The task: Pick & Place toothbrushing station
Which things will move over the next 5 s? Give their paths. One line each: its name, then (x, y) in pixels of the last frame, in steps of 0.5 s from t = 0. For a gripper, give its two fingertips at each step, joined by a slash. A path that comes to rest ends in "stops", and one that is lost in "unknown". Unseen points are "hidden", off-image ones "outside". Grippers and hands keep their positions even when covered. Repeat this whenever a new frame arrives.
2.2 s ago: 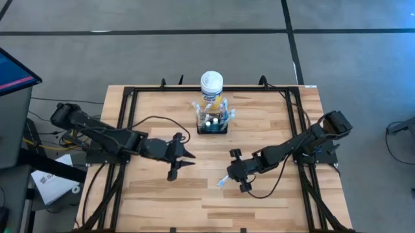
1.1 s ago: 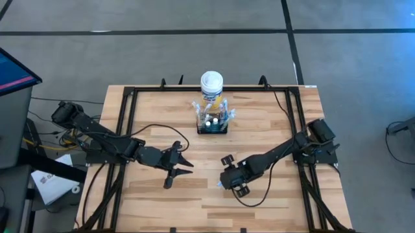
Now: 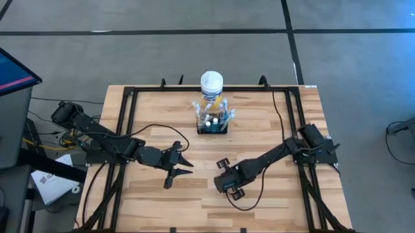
wrapped blue toothbrush: hidden hidden (223, 157) (218, 147) (219, 137) (222, 127) (224, 122) (226, 116) (221, 116) (224, 115) (221, 118)
robot's right gripper: (224, 180)/(224, 180) (218, 174)/(218, 174) (213, 157)/(213, 157) (212, 144)/(212, 144) (209, 135)/(209, 135) (216, 123)/(216, 123) (219, 115)/(219, 115) (225, 111)/(225, 111) (220, 112)/(220, 112) (222, 111)/(222, 111) (219, 114)/(219, 114)

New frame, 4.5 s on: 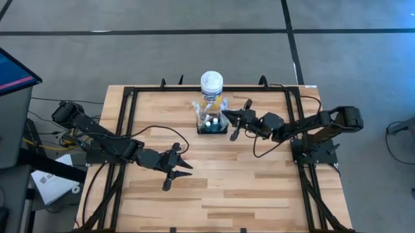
robot's right gripper: (222, 111)/(222, 111) (219, 114)/(219, 114) (217, 116)/(217, 116) (216, 117)/(216, 117) (218, 116)/(218, 116) (218, 116)/(218, 116) (219, 117)/(219, 117) (219, 117)/(219, 117) (218, 119)/(220, 116) (217, 118)/(222, 112) (222, 115)/(226, 108)

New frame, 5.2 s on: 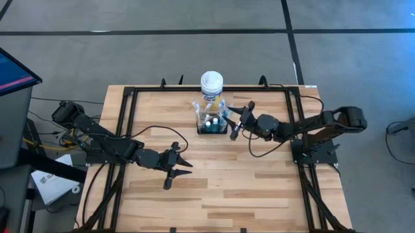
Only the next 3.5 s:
robot's left gripper: (193, 167)/(192, 172) (193, 167)/(192, 172) (190, 161)/(190, 166) (178, 141)/(179, 146) (177, 136)/(177, 141) (170, 128)/(171, 133) (165, 124)/(166, 128) unknown
robot's right gripper: (223, 116)/(227, 108) (223, 116)/(228, 108) (226, 132)/(229, 122) (237, 138)/(239, 130) (240, 123)/(242, 119) (245, 119)/(247, 116) (252, 119)/(253, 117) unknown

